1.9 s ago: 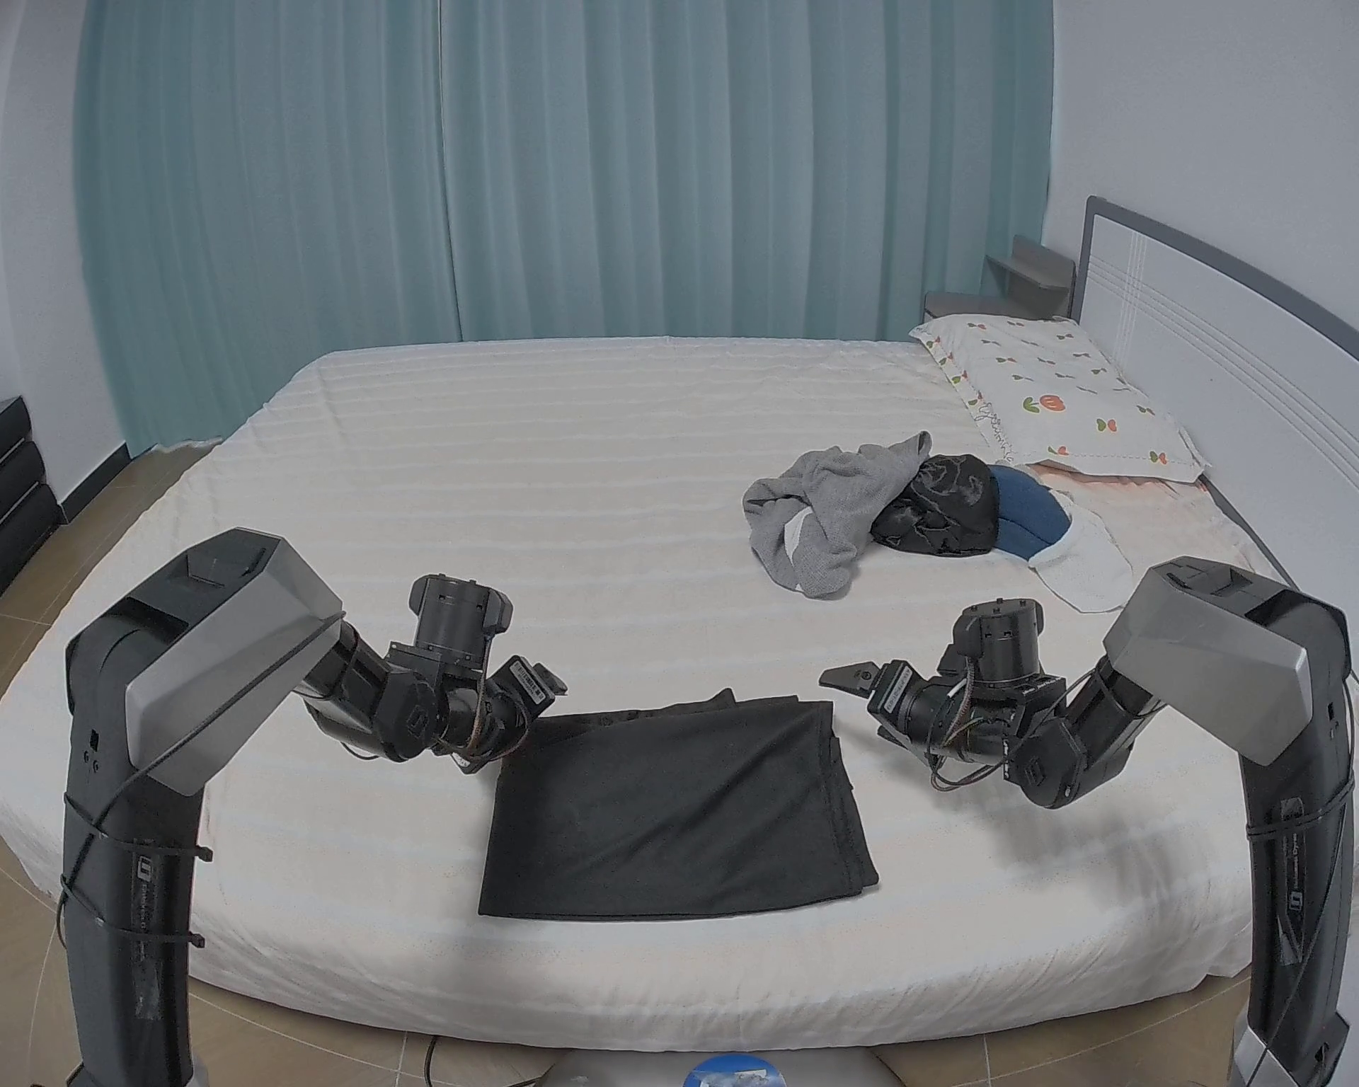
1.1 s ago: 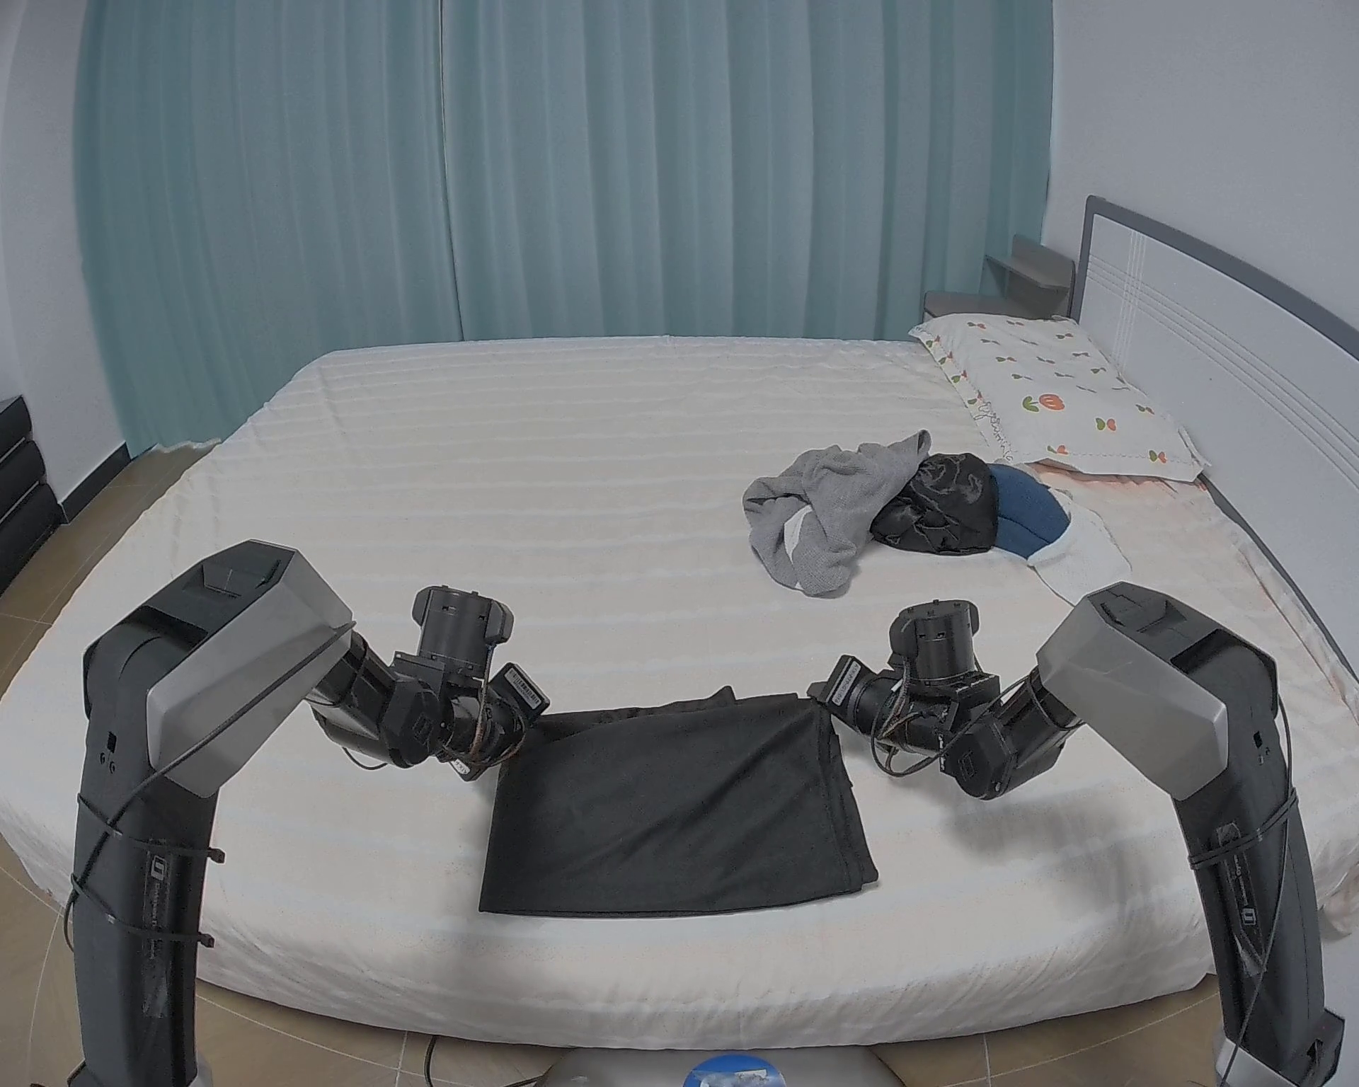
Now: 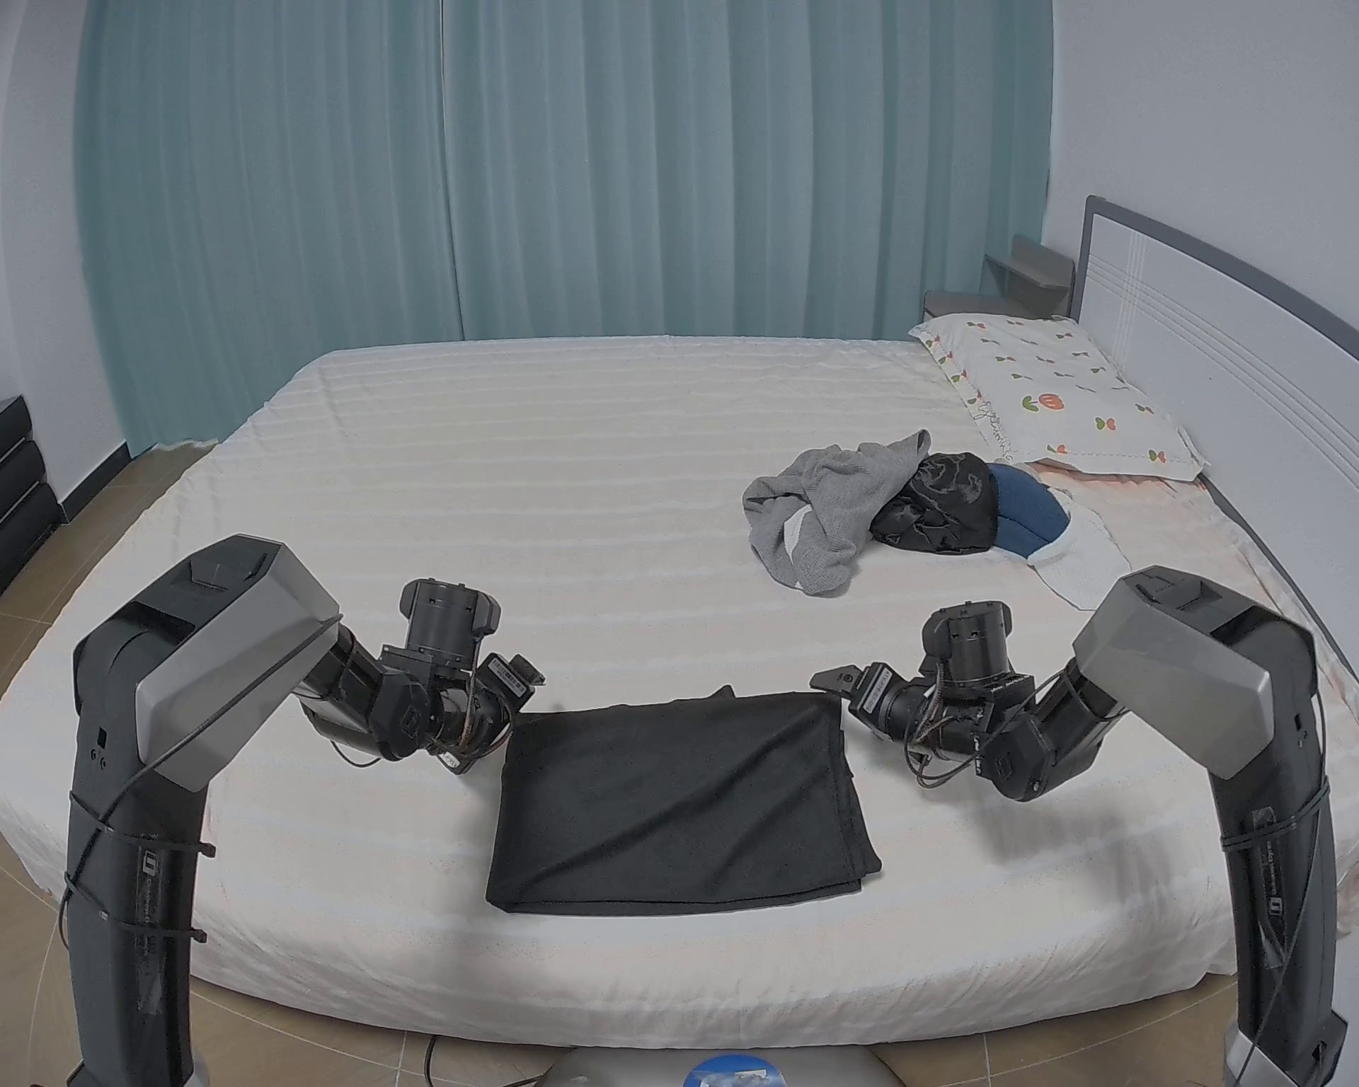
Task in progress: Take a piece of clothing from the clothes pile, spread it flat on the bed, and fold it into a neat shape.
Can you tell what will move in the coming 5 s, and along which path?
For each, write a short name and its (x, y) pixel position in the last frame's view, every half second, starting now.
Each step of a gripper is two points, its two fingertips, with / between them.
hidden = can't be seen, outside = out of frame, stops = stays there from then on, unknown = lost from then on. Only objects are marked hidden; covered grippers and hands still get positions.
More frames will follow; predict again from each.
black folded garment: (679, 805) (679, 805) (679, 805) (683, 806) (686, 807) (686, 807) (686, 807) (688, 805) (692, 803) (692, 800) (692, 777)
robot's left gripper: (478, 746)/(534, 679) (446, 735)/(492, 660) (442, 730)/(487, 655) (442, 731)/(487, 655) (442, 731)/(487, 656) (442, 730)/(487, 655) (443, 730)/(488, 655) (443, 729)/(488, 654) (443, 729)/(488, 655) (447, 738)/(494, 663) (476, 761)/(536, 694)
robot's right gripper: (822, 679)/(880, 727) (828, 794)/(895, 838) (856, 854)/(864, 857) (880, 863)/(884, 864) (855, 842)/(902, 859) (818, 679)/(879, 731) (809, 652)/(861, 702) (843, 672)/(846, 675) (854, 667)/(857, 670) (858, 651)/(906, 712) (906, 651)/(940, 725)

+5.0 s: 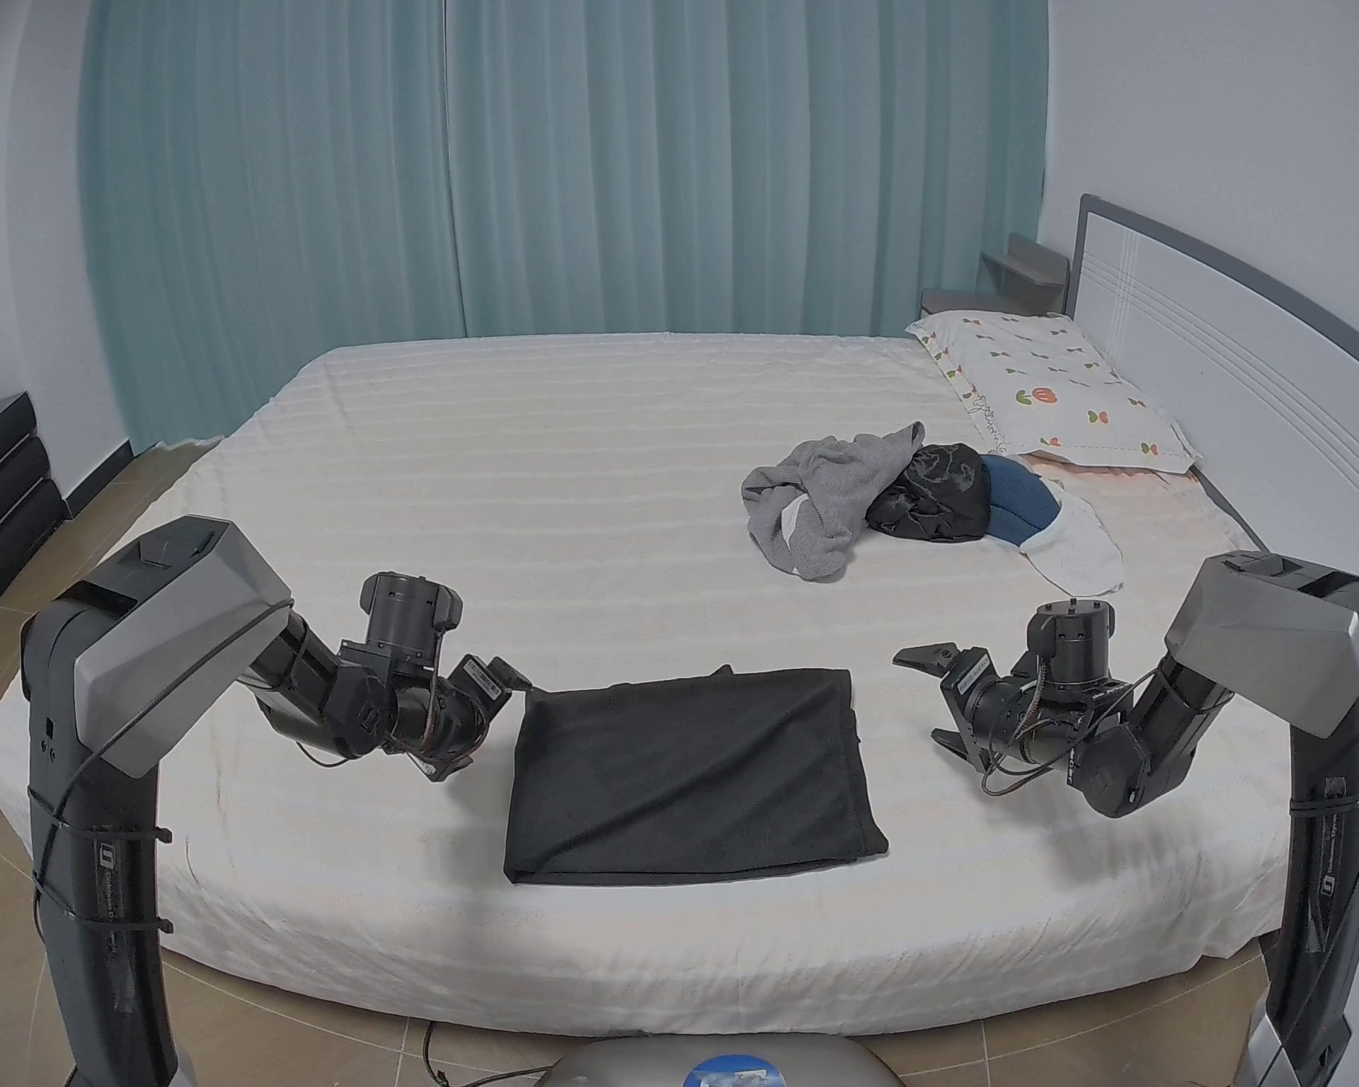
robot's left gripper: (476, 761)/(536, 694) (502, 779)/(574, 729) (507, 785)/(579, 740) (519, 775)/(590, 730) (541, 755)/(546, 752) (539, 754)/(544, 751) (533, 752)/(538, 749) (530, 744)/(534, 741) (525, 739)/(529, 736) (513, 745)/(518, 741) (506, 757)/(511, 753)
robot's right gripper: (906, 651)/(940, 725) (914, 669)/(947, 742) (913, 671)/(945, 744) (913, 671)/(945, 744) (913, 672)/(945, 745) (912, 672)/(945, 746) (912, 673)/(945, 746) (912, 673)/(944, 746) stops

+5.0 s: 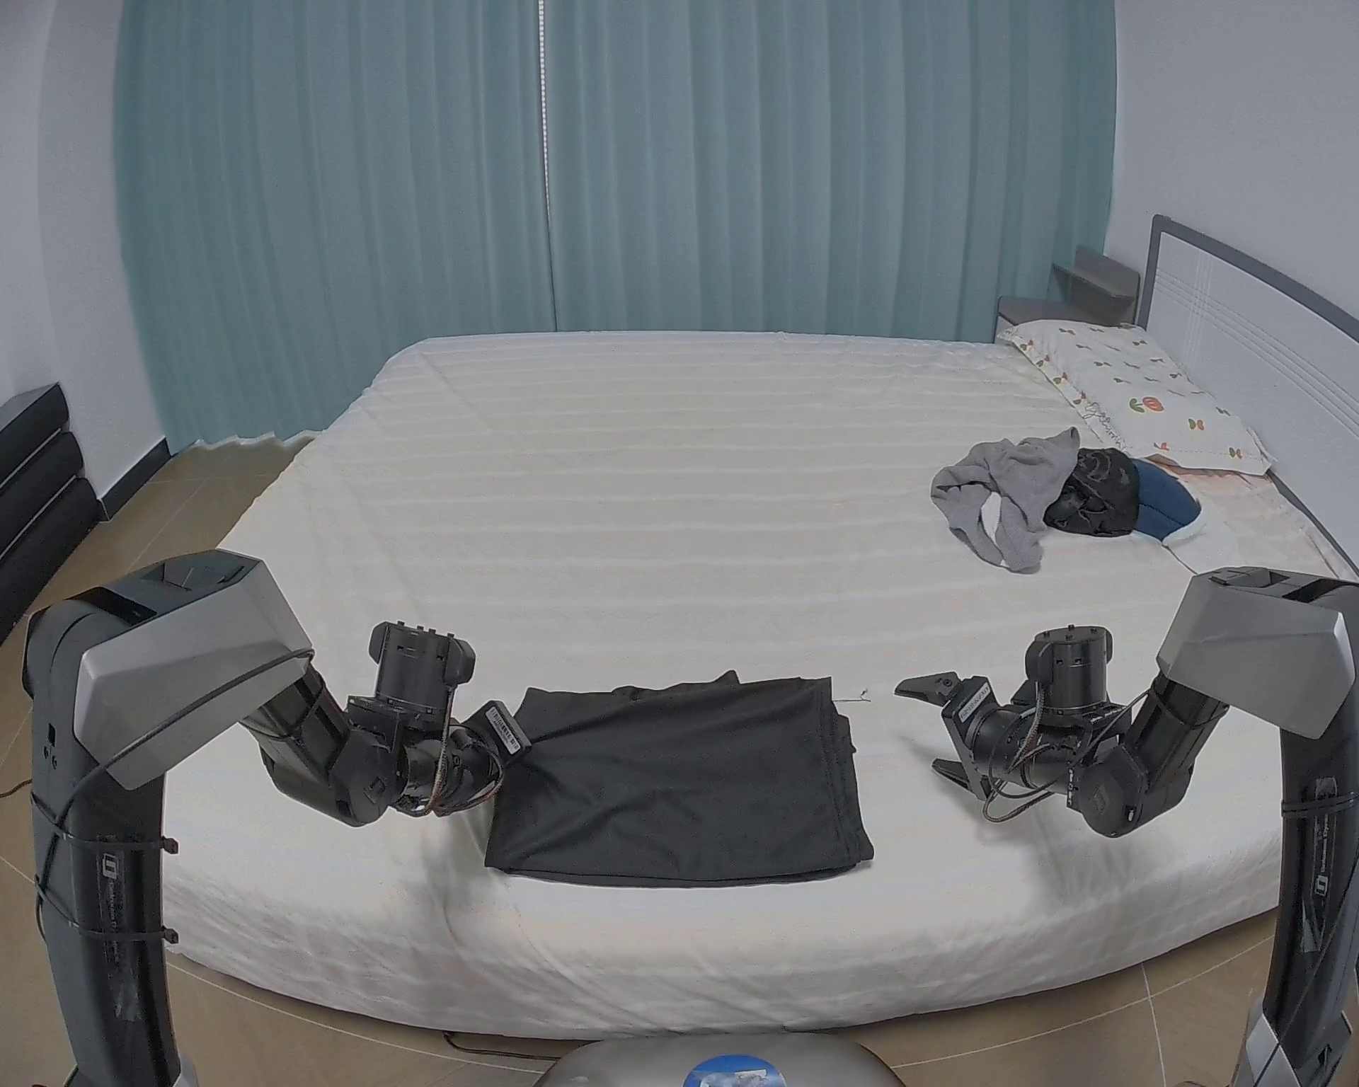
robot's left gripper: (506, 757)/(511, 753) (507, 761)/(512, 757) (511, 765)/(516, 761) (479, 792)/(548, 735) (469, 776)/(534, 710) (372, 693)/(440, 609) (151, 588)/(219, 495) outside/(18, 630) outside outside outside/(46, 866)
robot's right gripper: (903, 680)/(937, 753) (903, 681)/(937, 754) (904, 680)/(938, 753) (904, 680)/(938, 753) (888, 693)/(930, 762) (977, 644)/(1030, 707) (1188, 644)/(1234, 676) (1269, 863)/(1318, 817) (1295, 907)/(1356, 840) (1296, 895)/outside (1269, 943)/(1344, 884)

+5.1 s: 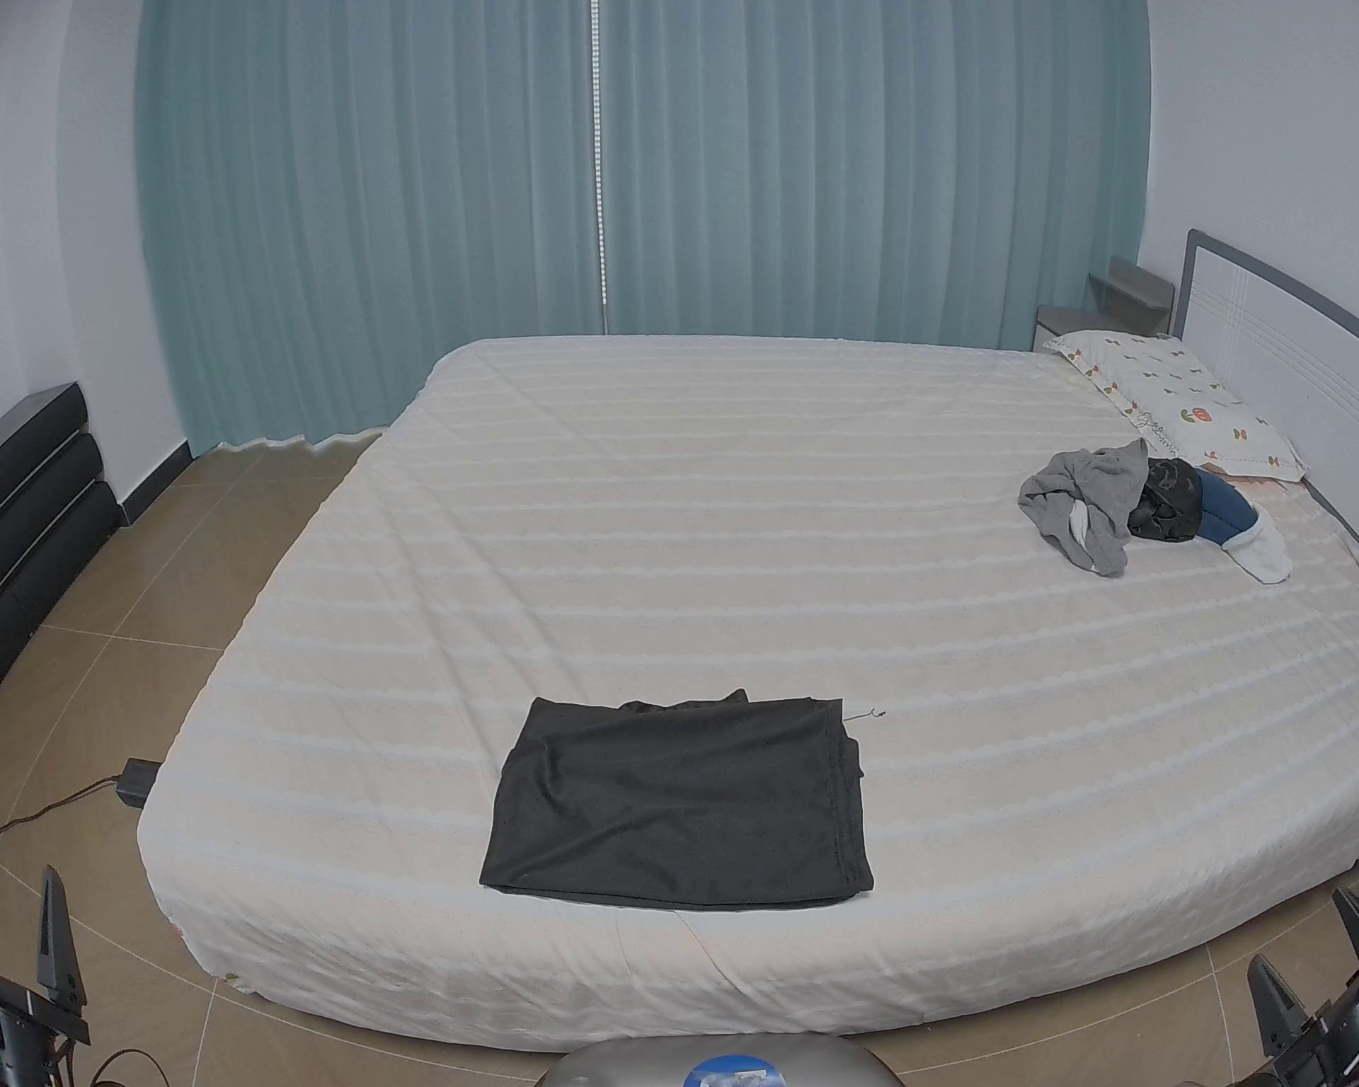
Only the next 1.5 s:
robot's left gripper: outside/(60, 876) (39, 888)/(132, 932) (60, 902)/(152, 950) (67, 905)/(164, 960)
robot's right gripper: (1267, 941)/(1343, 879) (1276, 914)/(1349, 863) stops

